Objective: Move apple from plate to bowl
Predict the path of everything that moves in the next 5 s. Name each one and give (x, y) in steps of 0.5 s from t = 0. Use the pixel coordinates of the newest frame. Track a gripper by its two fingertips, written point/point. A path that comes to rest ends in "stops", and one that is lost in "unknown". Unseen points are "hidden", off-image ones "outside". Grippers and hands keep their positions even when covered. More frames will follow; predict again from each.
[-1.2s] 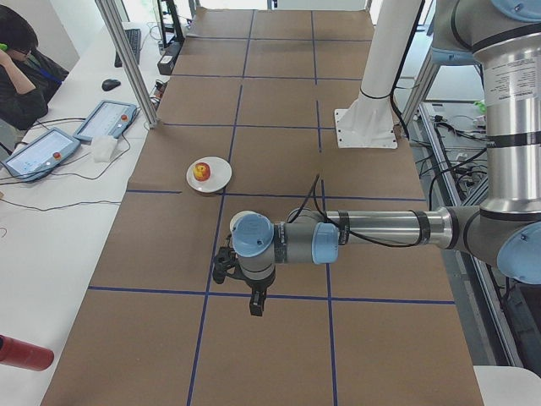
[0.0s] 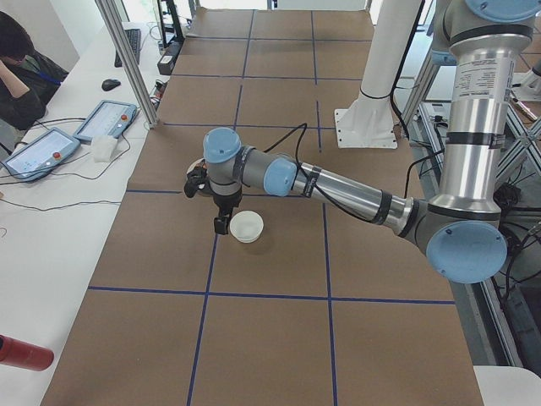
red and yellow apple: hidden (201, 172) (201, 172) (201, 172) (201, 172) (201, 172) (201, 172) (199, 170) (196, 166) (212, 185) (231, 208)
robot's left gripper: (225, 233)/(235, 209) (243, 182)/(246, 162) (232, 171)/(233, 154) (215, 171)/(216, 155) (209, 177)/(209, 161) (205, 179)/(205, 163) (203, 181)/(204, 165) (202, 183)/(203, 167) (196, 175)/(197, 162) (207, 182)/(209, 168) (230, 217)/(232, 202)

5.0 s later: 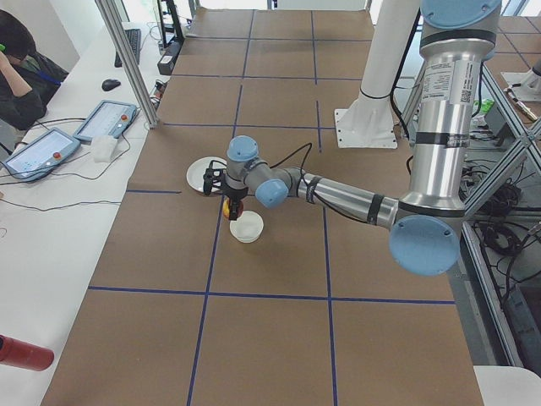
red and yellow apple: (232, 209) (235, 214) (238, 219) (241, 224) hidden hidden hidden hidden hidden hidden hidden
robot's left gripper: (231, 219)/(233, 203) (244, 229)/(244, 213) (245, 233)/(246, 214) (244, 225)/(246, 204) (227, 217)/(238, 197) (223, 246)/(235, 222) (243, 294)/(246, 263) (250, 300)/(252, 268) (250, 303)/(253, 272) stops

